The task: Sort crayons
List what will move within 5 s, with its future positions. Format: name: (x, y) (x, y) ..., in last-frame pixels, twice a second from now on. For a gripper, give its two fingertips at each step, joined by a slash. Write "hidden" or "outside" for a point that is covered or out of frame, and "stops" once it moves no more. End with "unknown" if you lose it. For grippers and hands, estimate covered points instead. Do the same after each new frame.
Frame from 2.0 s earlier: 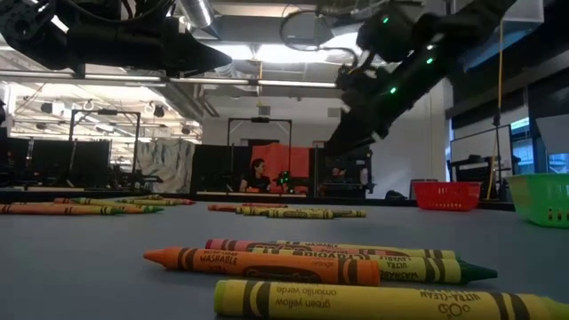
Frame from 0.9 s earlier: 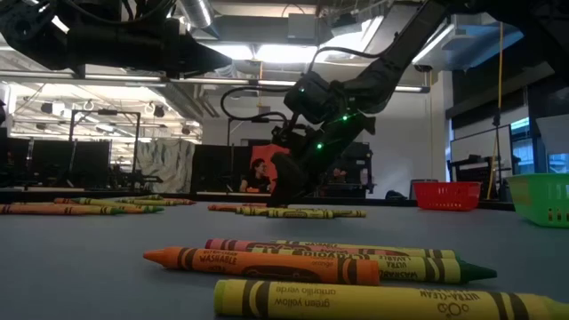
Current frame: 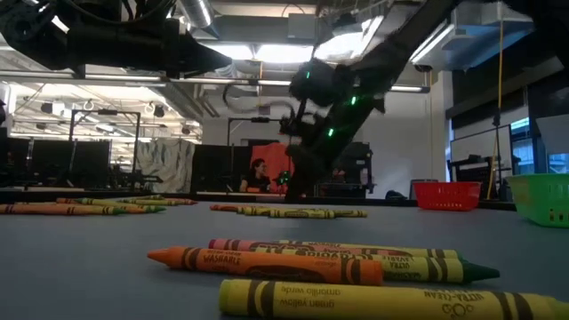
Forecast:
red crayon: (274, 196) (323, 154) (407, 118) hidden hidden hidden hidden hidden hidden hidden hidden
robot's left gripper: (228, 63)/(231, 61) (228, 64)/(231, 62) (228, 65)/(231, 62) (228, 61)/(231, 59) (228, 60)/(231, 58) (229, 64)/(231, 61) (229, 64)/(231, 61) (229, 71)/(230, 66) (235, 86)/(235, 83) (240, 97)/(241, 95) (240, 105)/(239, 103)
robot's right gripper: (289, 195)/(290, 195) (337, 144)/(337, 144) (431, 110)/(431, 111) outside outside outside outside (454, 100)/(445, 103) (375, 142)/(371, 137) (351, 187)/(348, 185) (338, 179)/(334, 179)

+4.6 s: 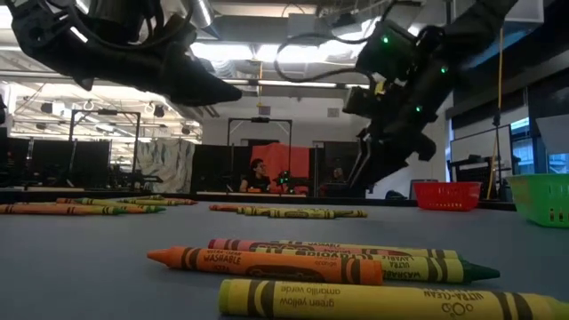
yellow-green crayon: (333, 213) (333, 213) (333, 213) (331, 213) (332, 196) (353, 165) (387, 159) (426, 169) hidden hidden hidden
robot's left gripper: (240, 98)/(241, 96) (239, 112)/(238, 111) (238, 124)/(237, 123) (240, 121)/(239, 119) (240, 120)/(239, 118) (241, 118)/(240, 115) stops
robot's right gripper: (352, 191)/(349, 189) (332, 174)/(329, 174) (352, 216)/(348, 214) (350, 222)/(349, 222) (348, 204)/(348, 204) (369, 161)/(368, 161) (399, 160)/(400, 160) (439, 168)/(441, 167) (446, 172)/(448, 171) (410, 167)/(417, 168) (362, 133)/(365, 136)

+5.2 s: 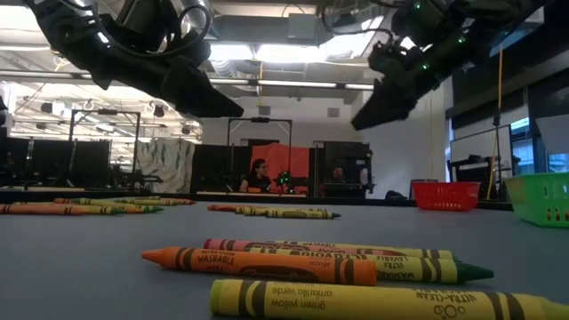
green crayon with yellow wrapper: (304, 213) (304, 213) (304, 213) (304, 213) (304, 213) (306, 205) (322, 178) (355, 142) hidden hidden hidden
robot's right gripper: (350, 122)/(353, 126) (322, 139)/(321, 143) (313, 172)/(311, 174) (314, 194)/(312, 194) (314, 221)/(312, 219) (313, 218)/(312, 218) (329, 174)/(329, 174) (362, 141)/(363, 141) (399, 151)/(400, 151) (436, 166)/(438, 166) (445, 182)/(449, 180)

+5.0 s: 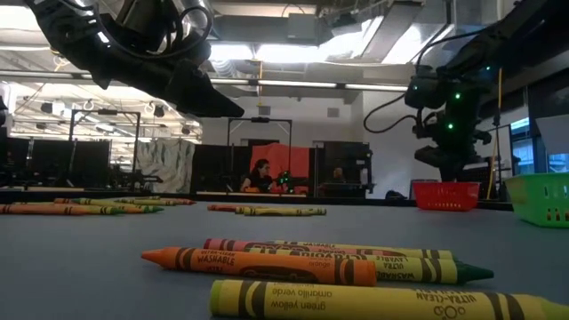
yellow-green crayon: (296, 212) (296, 212) (296, 212) (296, 212) (296, 212) (296, 212) (296, 212) (296, 212) (296, 212) (304, 194) (338, 155)
robot's right gripper: (445, 182)/(449, 180) (420, 177)/(431, 176) (385, 154)/(395, 156) (338, 137)/(339, 143) (316, 171)/(314, 172) (312, 183)/(307, 184) (318, 210)/(313, 208) (314, 216)/(311, 215) (313, 216)/(313, 216) (318, 194)/(317, 194) (353, 153)/(353, 153)

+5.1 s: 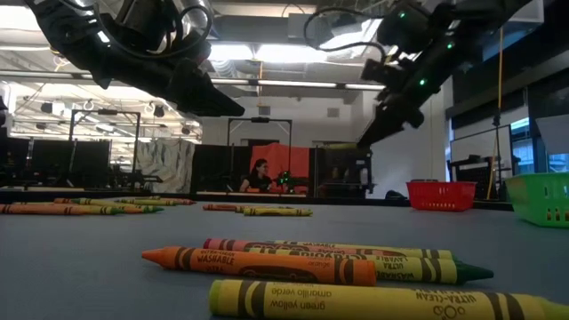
yellow-green crayon: (346, 146) (396, 155) (431, 174) hidden hidden hidden hidden hidden hidden hidden hidden
yellow-green crayon: (278, 212) (278, 212) (278, 212) (278, 212) (278, 212) (278, 212) (278, 212) (279, 212) (280, 212) (281, 213) (292, 203)
robot's right gripper: (360, 145)/(360, 144) (409, 152)/(410, 151) (443, 168)/(444, 167) (438, 174)/(448, 170) (360, 138)/(366, 143) (318, 145)/(315, 149) (309, 184)/(301, 186) (298, 210)/(293, 207) (296, 208)/(291, 205) (301, 213)/(291, 208) (305, 220)/(302, 218)

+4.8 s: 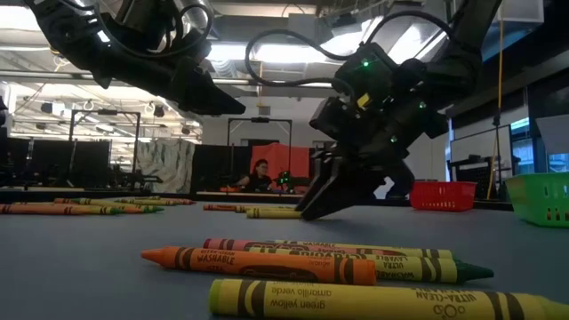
yellow-green crayon: (282, 213) (308, 188) (334, 162) (393, 131) (443, 153) hidden hidden hidden hidden hidden hidden
robot's right gripper: (304, 219)/(298, 216) (303, 218)/(302, 217) (335, 170)/(335, 169) (407, 128)/(408, 128) (454, 149)/(455, 149) (447, 173)/(449, 172) (418, 165)/(428, 164) (354, 124)/(356, 128) (316, 148)/(315, 152) (293, 187)/(292, 189) (287, 216)/(284, 215)

